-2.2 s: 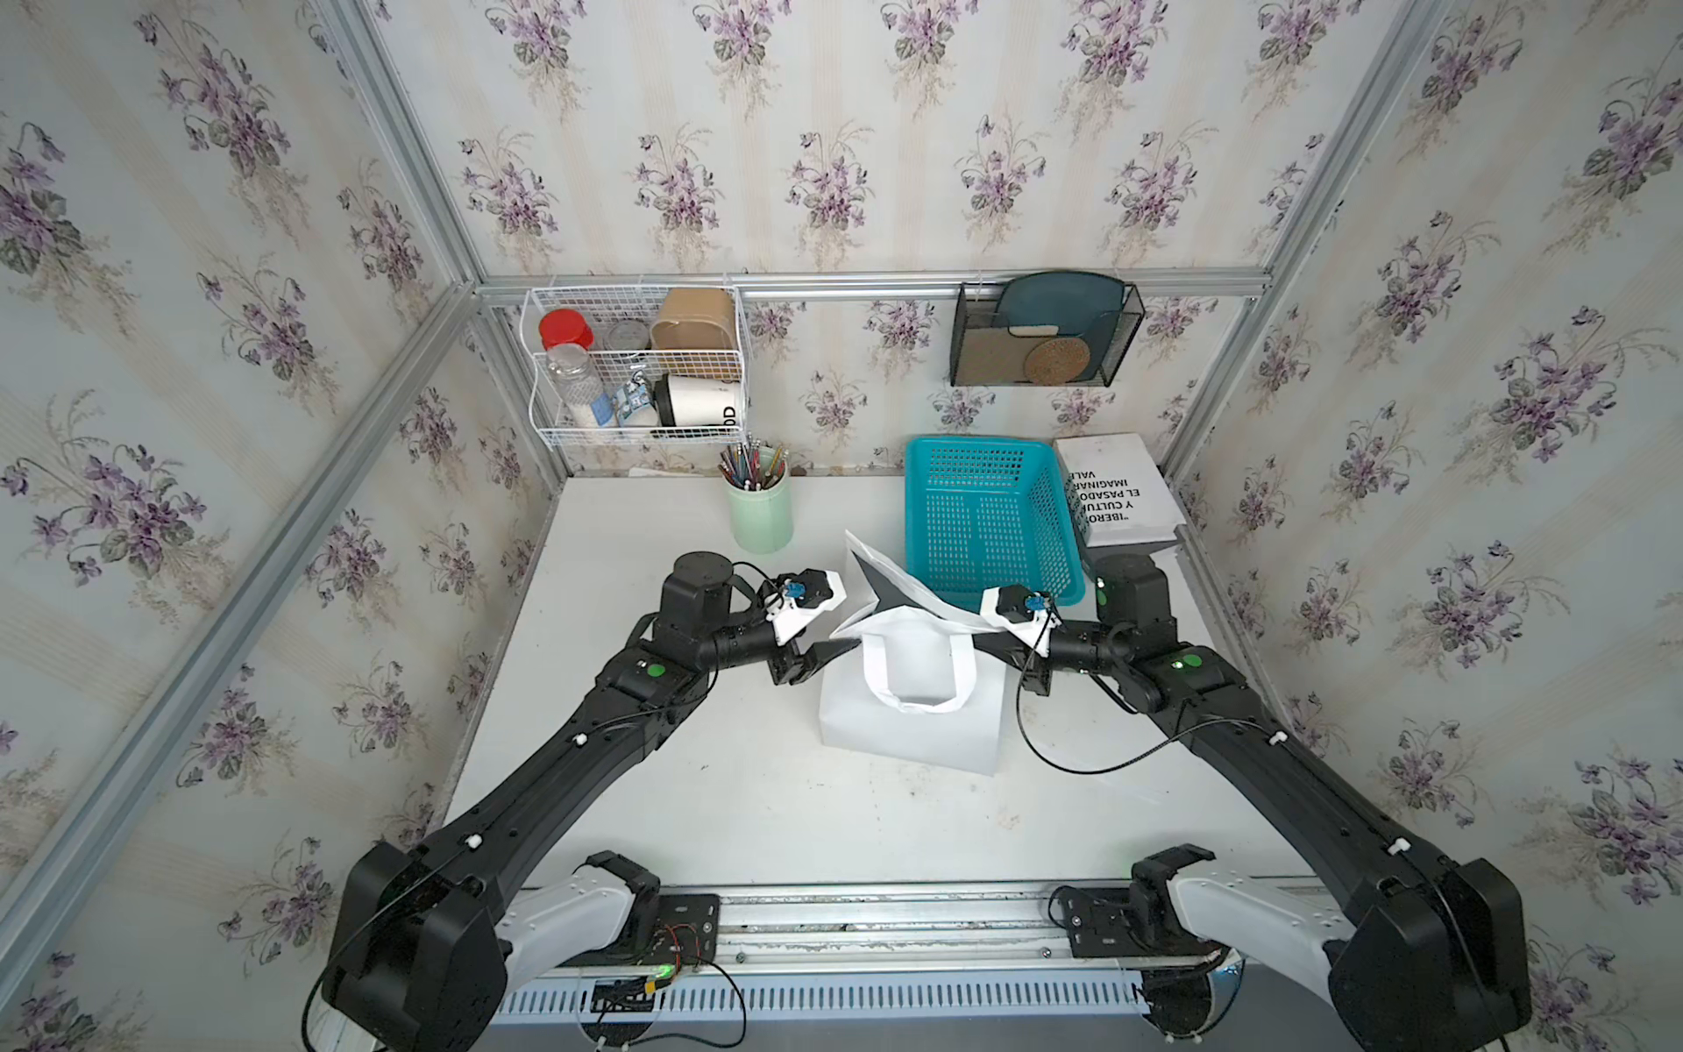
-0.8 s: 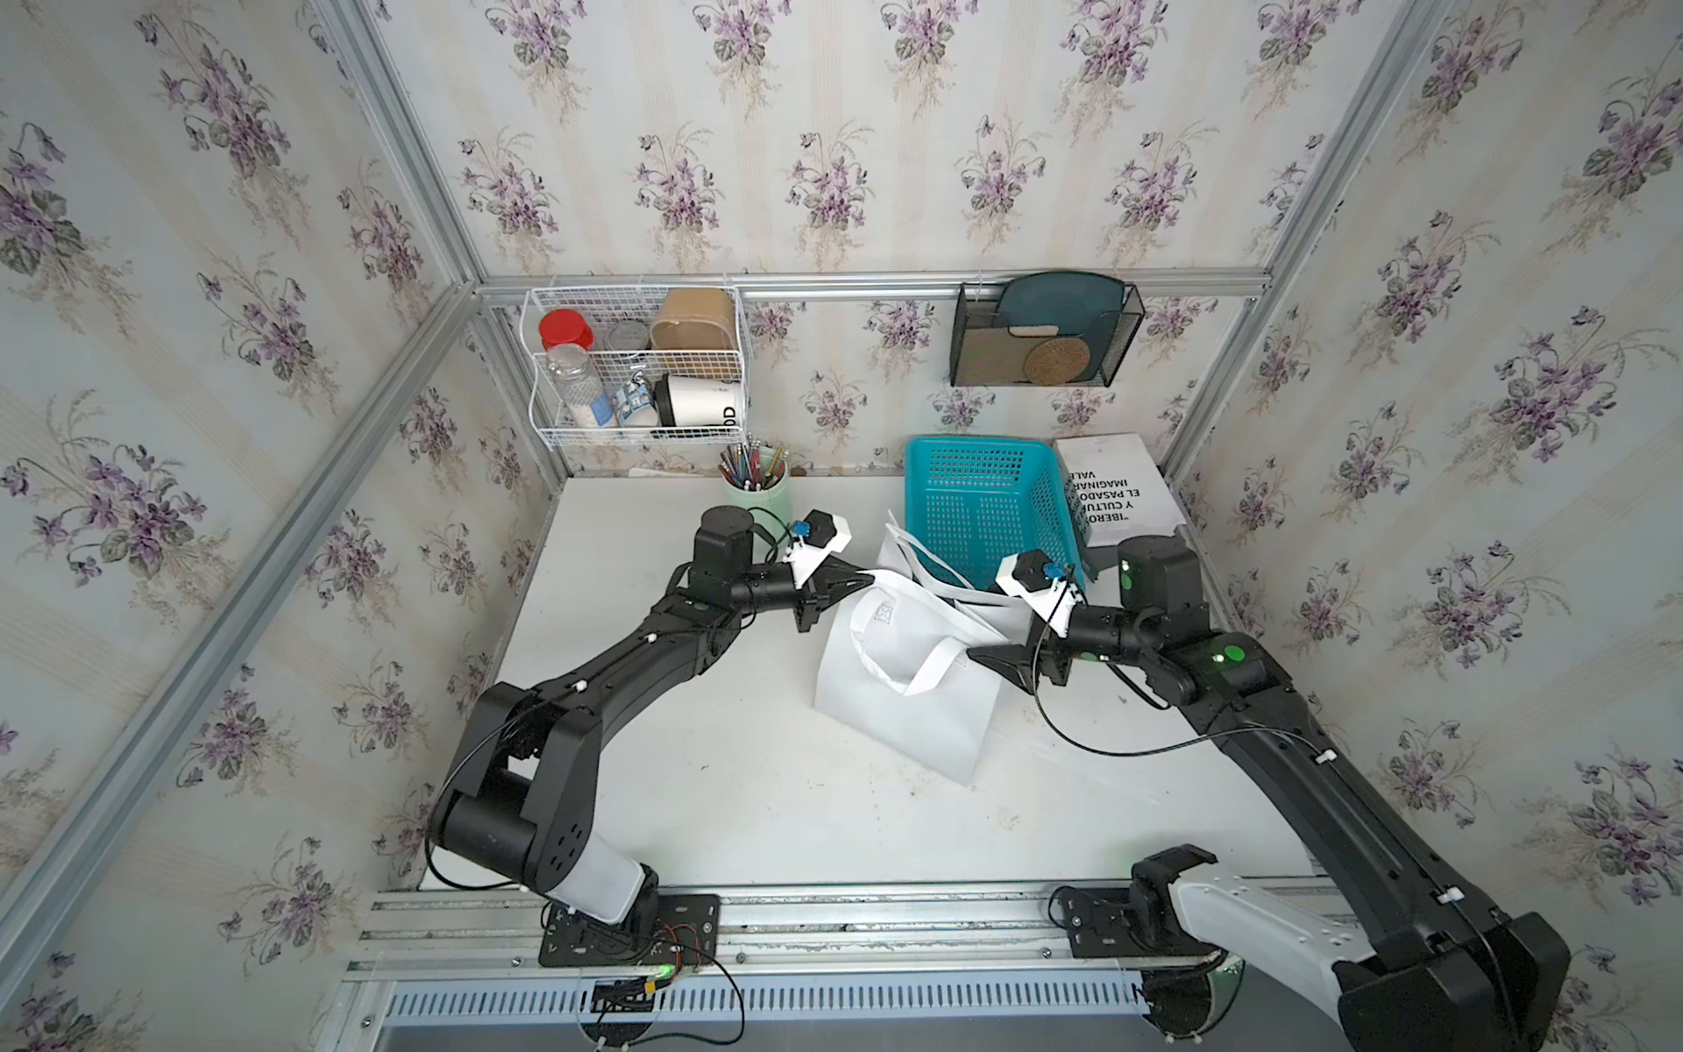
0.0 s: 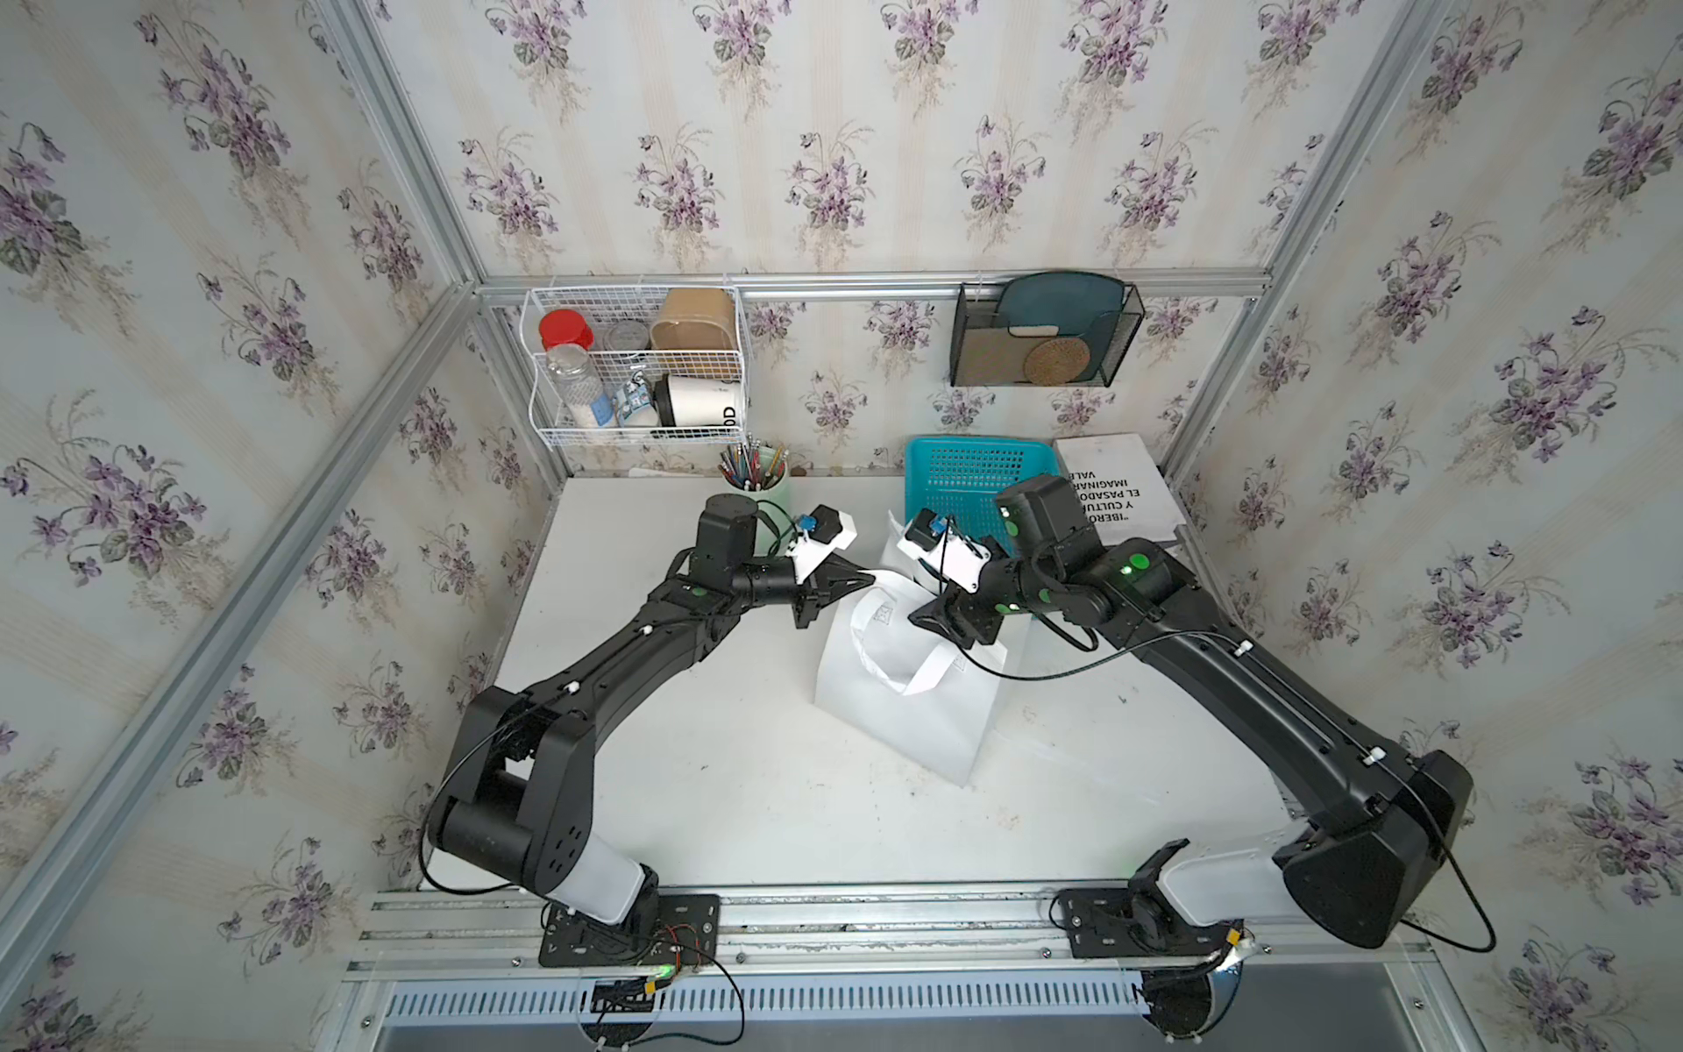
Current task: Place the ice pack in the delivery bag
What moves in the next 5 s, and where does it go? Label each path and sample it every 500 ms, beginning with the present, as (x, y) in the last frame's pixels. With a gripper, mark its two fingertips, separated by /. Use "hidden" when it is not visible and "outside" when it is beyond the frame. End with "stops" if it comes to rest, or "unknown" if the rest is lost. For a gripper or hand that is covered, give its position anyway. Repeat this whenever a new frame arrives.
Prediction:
robot's left gripper: (873, 578)/(874, 579) (874, 578)/(875, 580) (878, 573)/(879, 575) (849, 570)/(856, 600) (830, 584)/(835, 640) (845, 577)/(849, 612) (888, 587)/(885, 596) (867, 605)/(861, 626) (835, 572)/(847, 612) (806, 543)/(832, 597) (868, 599)/(888, 658)
robot's right gripper: (913, 617)/(933, 576) (921, 603)/(925, 594) (921, 601)/(922, 600) (947, 617)/(947, 614) (932, 640)/(932, 637) (928, 643)/(928, 640) (926, 642)/(926, 639) (927, 638)/(927, 635) (925, 638)/(926, 635) (925, 641)/(926, 638) (920, 653)/(933, 606)

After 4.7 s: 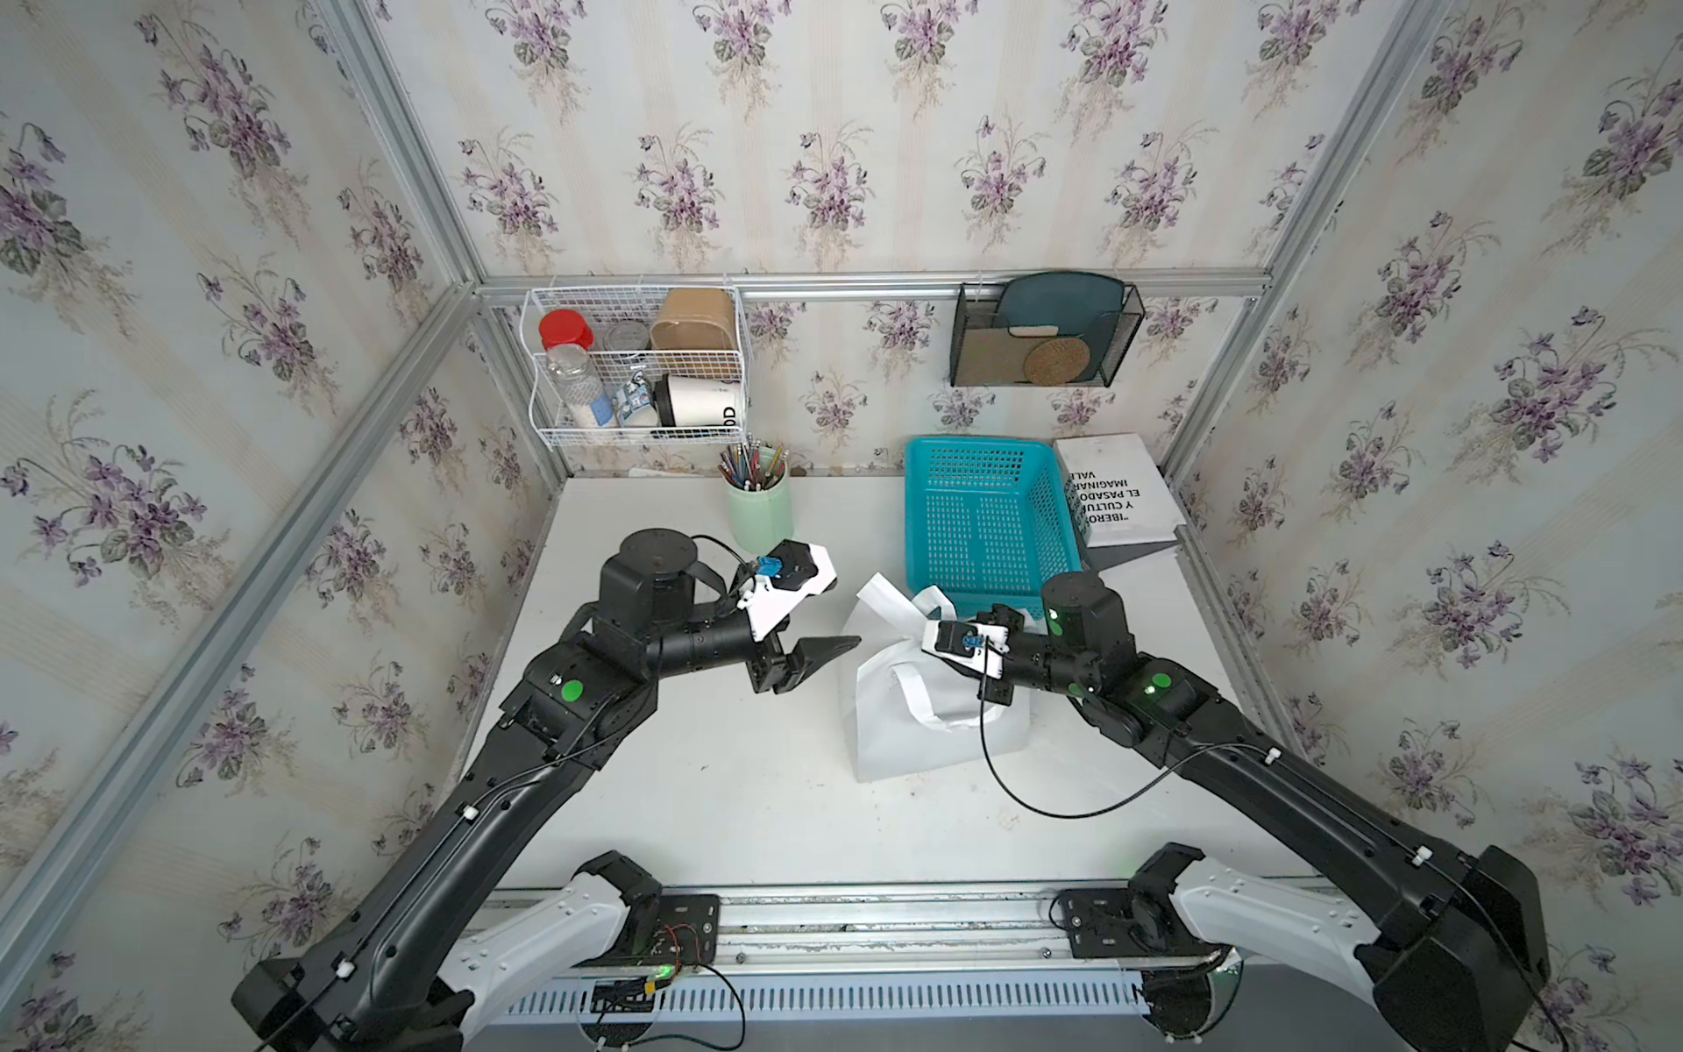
robot's left gripper: (834, 582)/(857, 637) (879, 575)/(898, 634) (914, 523)/(933, 580) (965, 557)/(983, 610) (958, 572)/(977, 614) (937, 555)/(957, 592) (927, 553)/(936, 573) (924, 557)/(930, 572) (911, 541)/(924, 578) (851, 610)/(877, 659) (858, 655)/(885, 694)
robot's right gripper: (925, 649)/(928, 636) (932, 627)/(961, 569) (1018, 610)/(1068, 576) (1015, 627)/(1060, 609) (1015, 628)/(1060, 614) (1003, 647)/(1049, 625) (995, 660)/(1044, 621) (968, 660)/(1008, 605) (978, 663)/(1018, 603) (956, 569)/(979, 523) (915, 561)/(927, 516)

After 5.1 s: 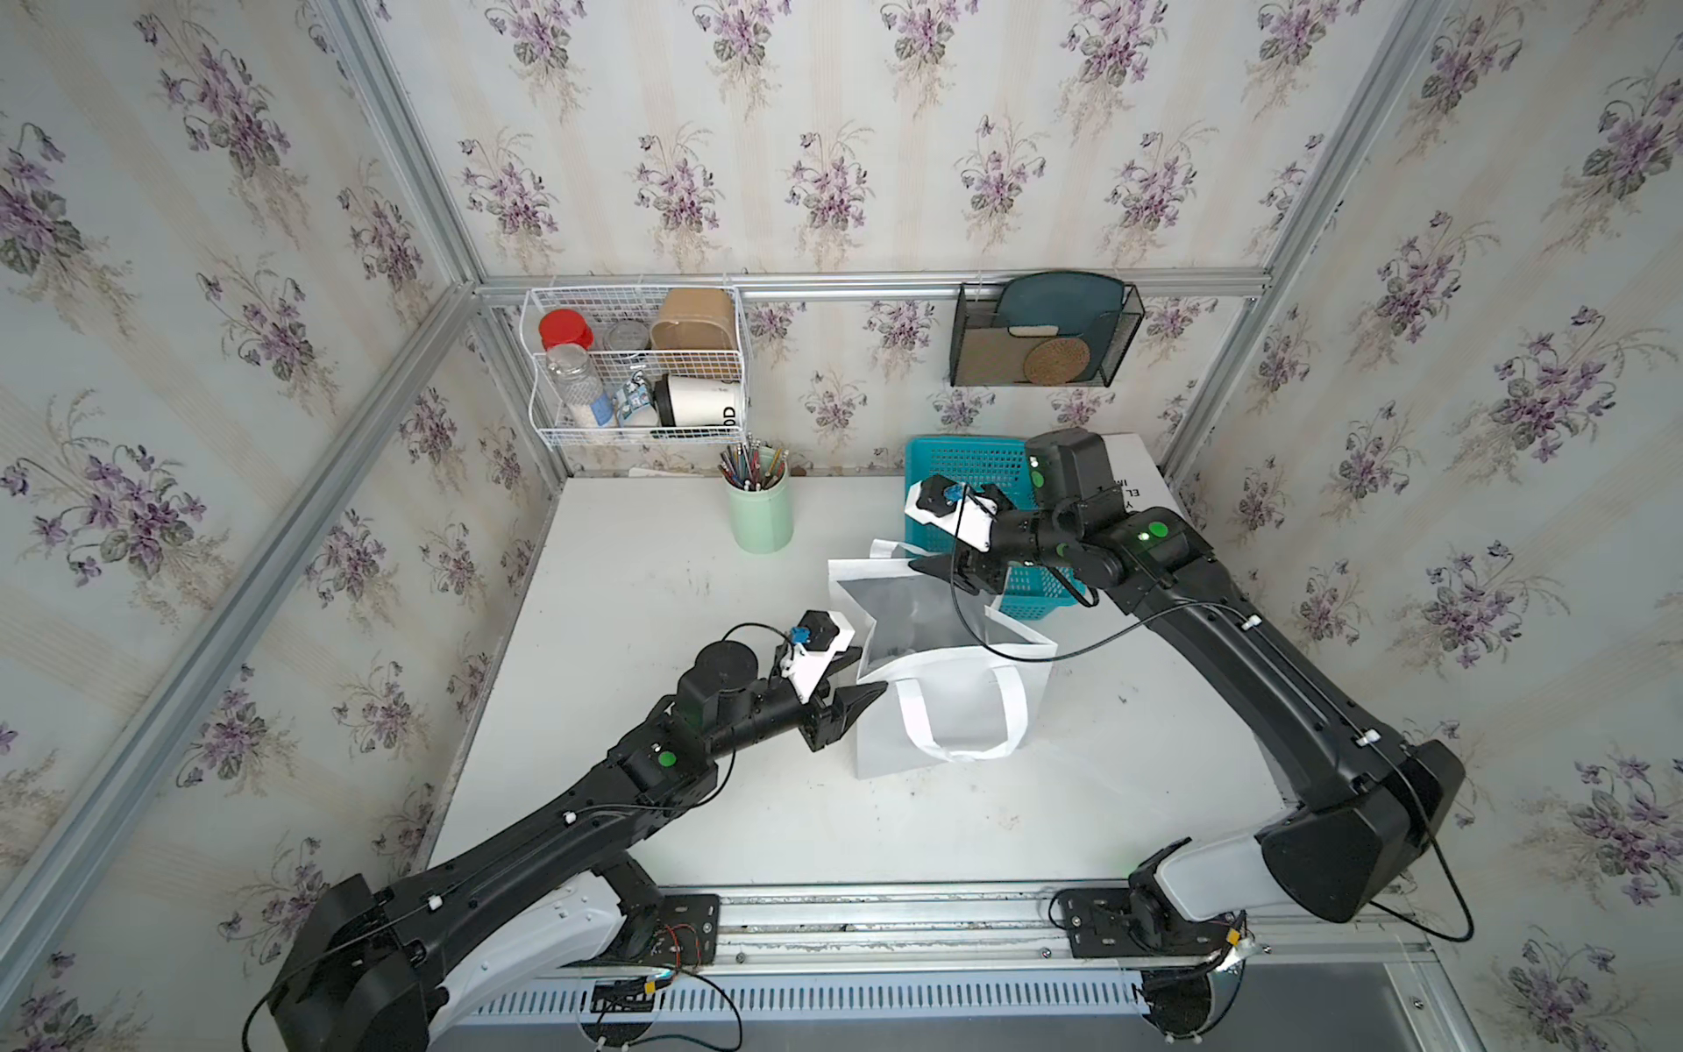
robot's left gripper: (862, 654)/(884, 685) (868, 642)/(869, 643) (860, 601)/(861, 602) (879, 593)/(881, 594) (876, 599)/(876, 600) (835, 557)/(859, 582) (884, 658)/(902, 685) (898, 639)/(920, 661) (900, 628)/(923, 648) (903, 599)/(925, 613) (910, 601)/(930, 615)
robot's right gripper: (912, 564)/(923, 520) (909, 559)/(910, 557) (923, 561)/(923, 558) (912, 585)/(912, 583) (951, 603)/(982, 547) (945, 581)/(964, 548) (940, 566)/(955, 547) (955, 554)/(972, 536) (953, 571)/(954, 570) (942, 603)/(943, 601) (924, 592)/(946, 574)

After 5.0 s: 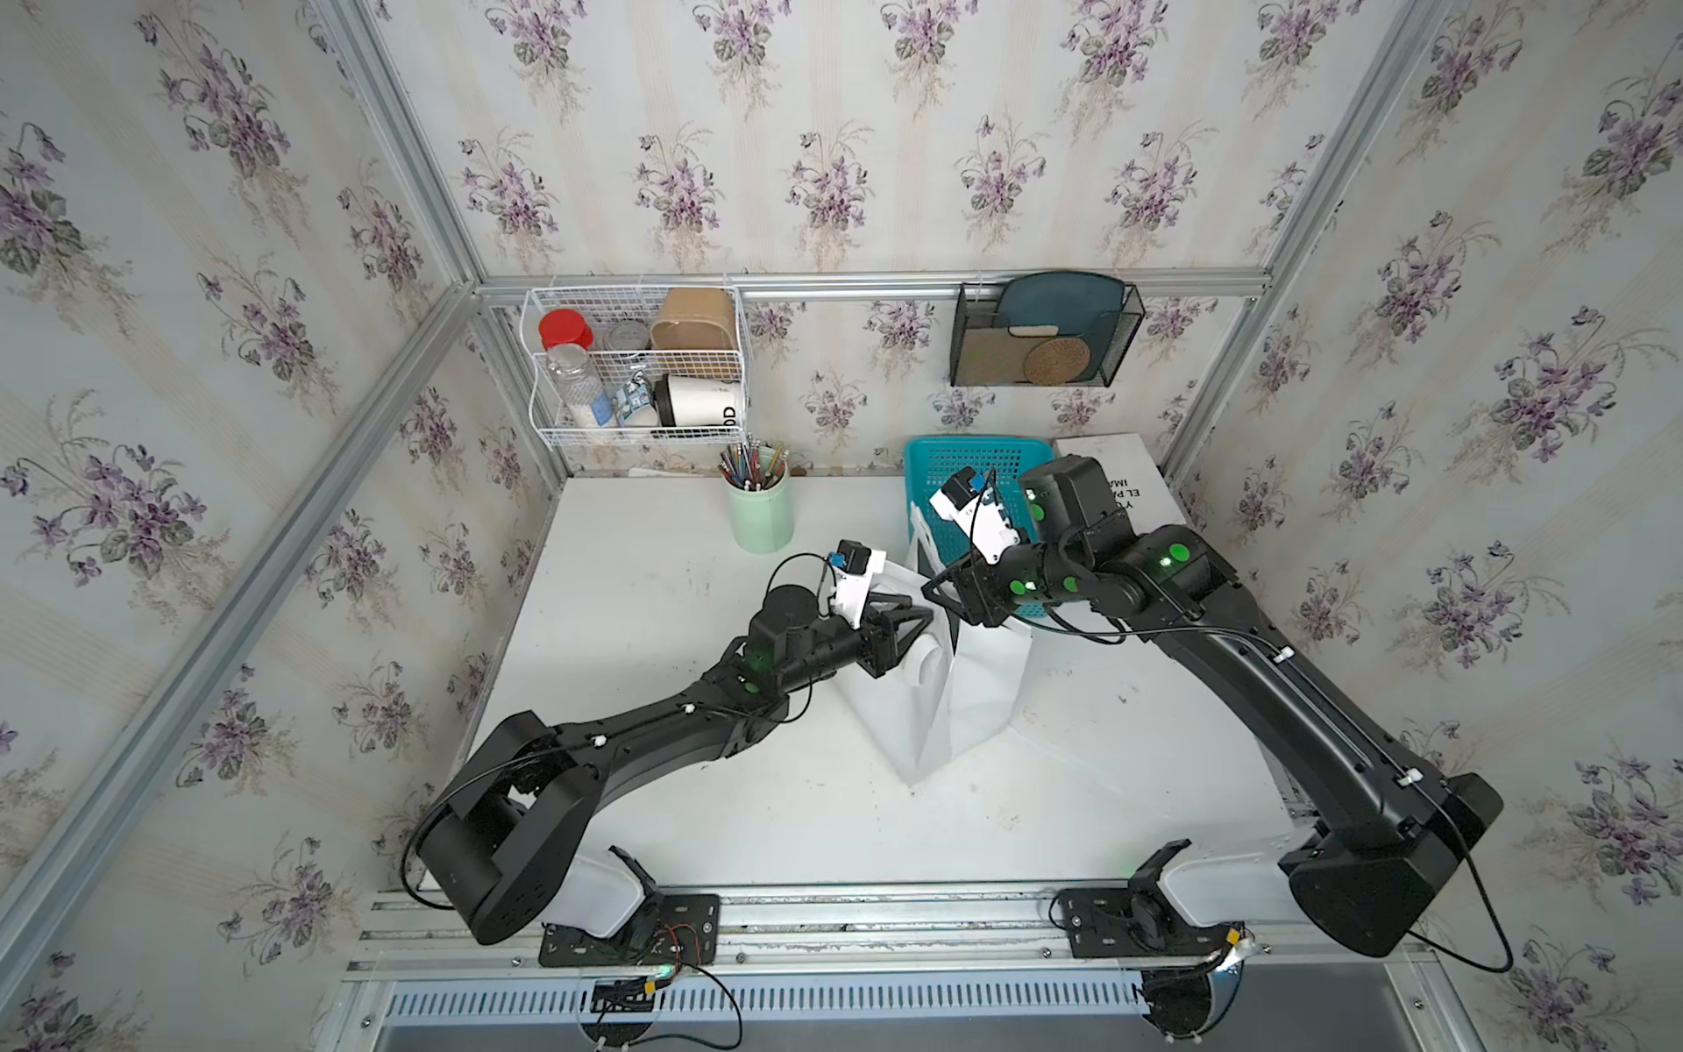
robot's left gripper: (910, 601)/(930, 615) (908, 605)/(926, 617) (910, 611)/(927, 622) (911, 612)/(927, 623) (911, 615)/(928, 625) (917, 613)/(933, 623) (890, 600)/(909, 621) (823, 602)/(849, 636) (805, 577)/(836, 572) (775, 577)/(801, 566) (832, 592)/(850, 576)
robot's right gripper: (924, 592)/(946, 574) (1017, 514)/(1047, 516) (983, 549)/(1000, 556) (949, 575)/(968, 578) (930, 588)/(958, 587) (922, 587)/(954, 584) (976, 550)/(1017, 538) (973, 542)/(1018, 508) (882, 576)/(935, 514) (924, 549)/(971, 522) (936, 545)/(965, 535)

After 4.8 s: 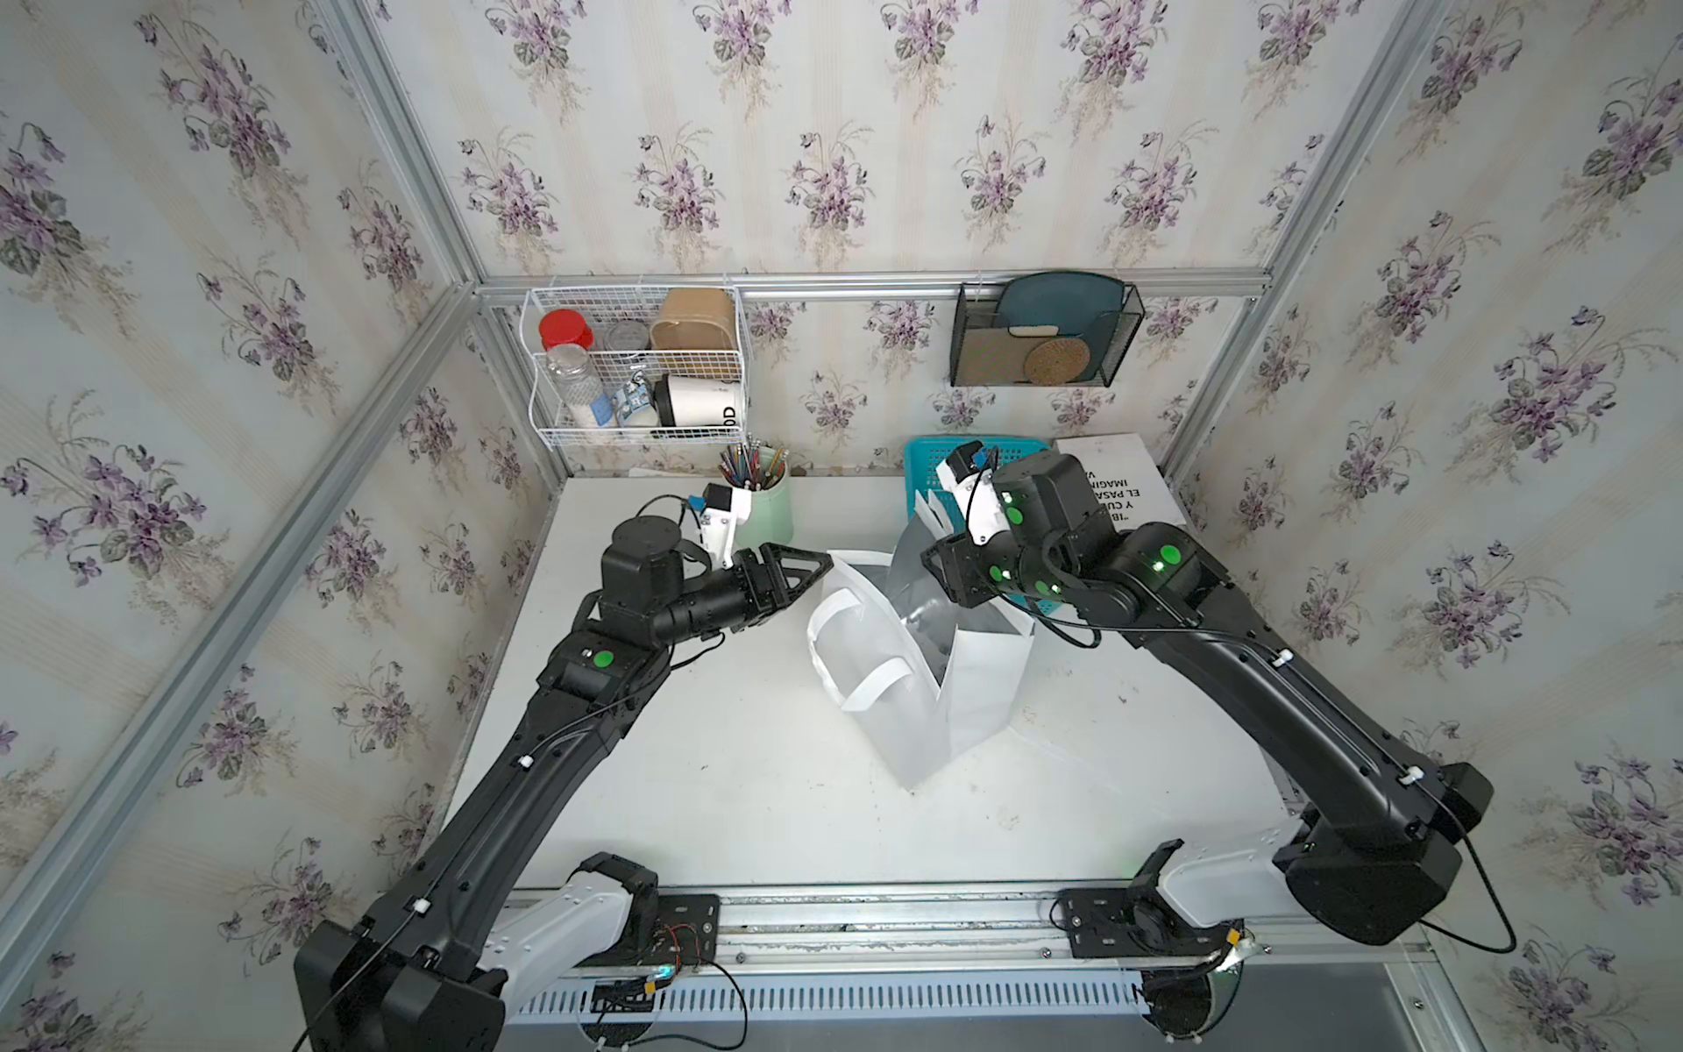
robot's left gripper: (812, 574)/(830, 561) (844, 609)/(865, 593) (813, 576)/(836, 567) (785, 608)/(810, 652) (800, 592)/(826, 632) (846, 576)/(848, 579) stops
robot's right gripper: (926, 556)/(958, 544) (926, 548)/(944, 541) (933, 538)/(935, 536) (918, 527)/(919, 525) (909, 540)/(911, 538) (890, 558)/(891, 556) (884, 568)/(888, 564) (862, 595)/(883, 575) (886, 585)/(914, 559) (894, 589)/(914, 570) (904, 578)/(905, 576)

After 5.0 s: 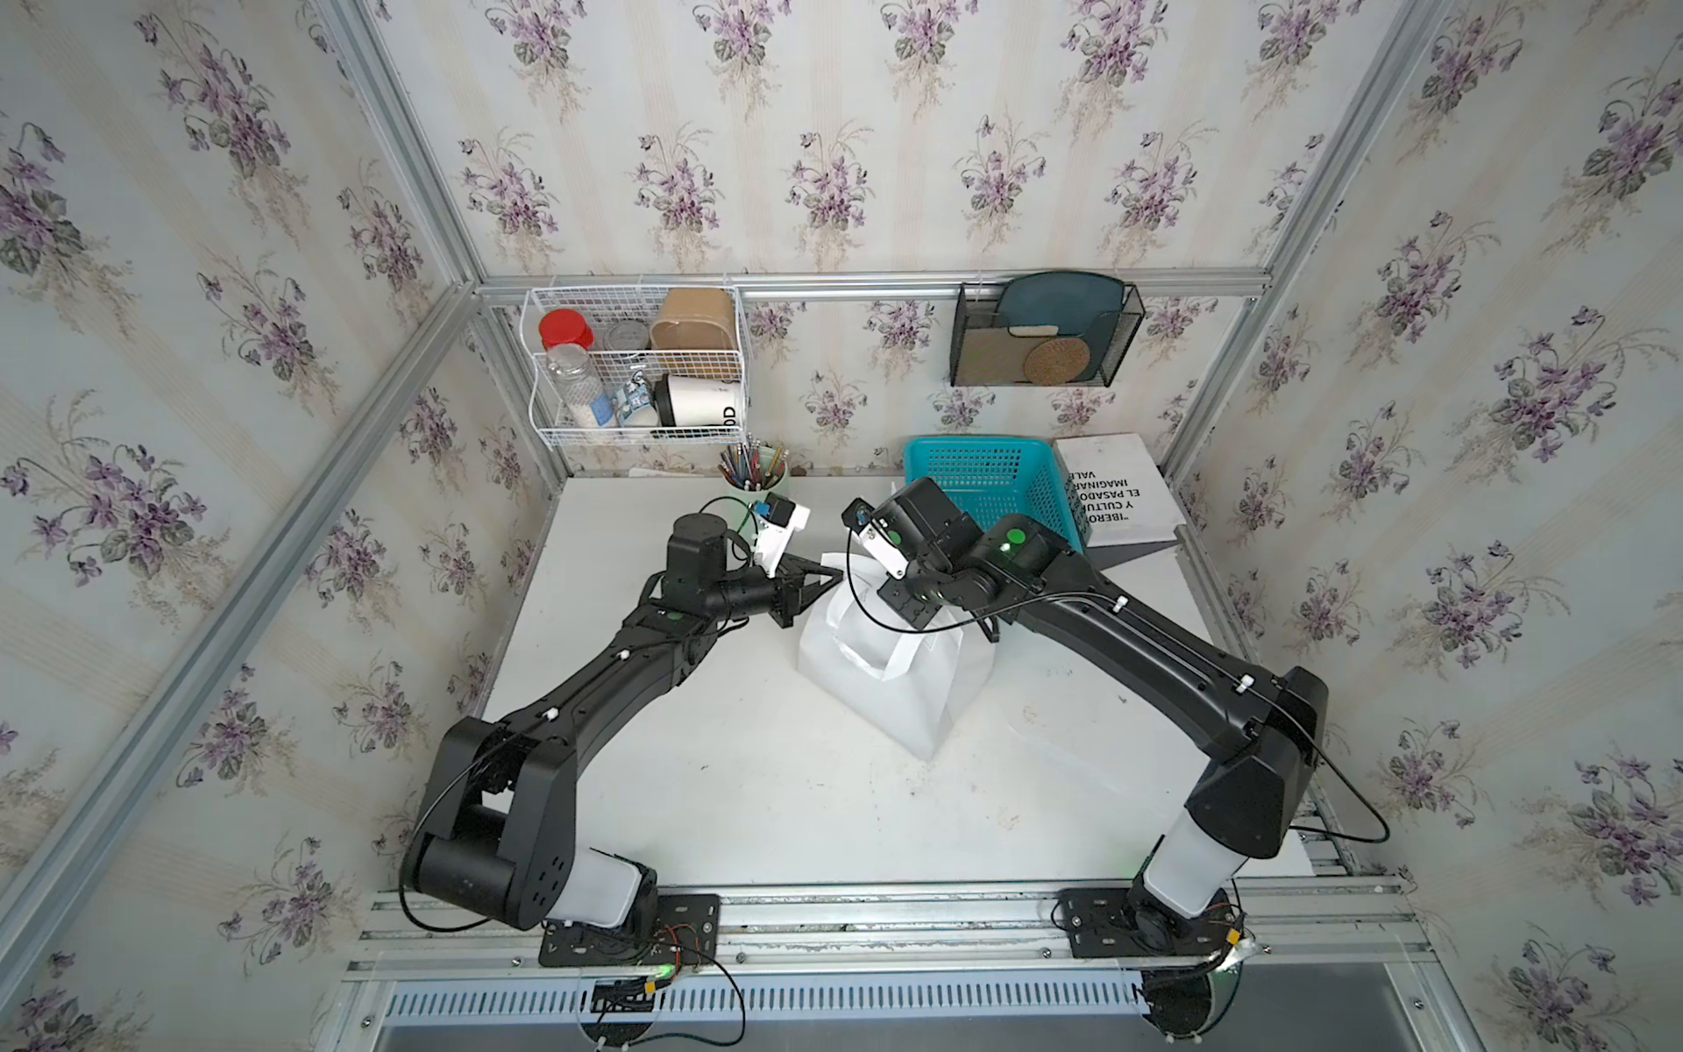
robot's left gripper: (838, 573)/(840, 574) (804, 551)/(827, 594) (824, 550)/(849, 595) (850, 558)/(857, 571) (846, 568)/(847, 570) (848, 575)/(848, 576) stops
robot's right gripper: (904, 578)/(905, 576) (924, 576)/(925, 574) (902, 580)/(903, 578) (903, 579)/(904, 577) (897, 575)/(925, 523) (950, 461)/(978, 442) (882, 583)/(903, 555) (882, 588)/(905, 558) (878, 594)/(897, 569) (903, 541)/(927, 521) (925, 526)/(947, 515)

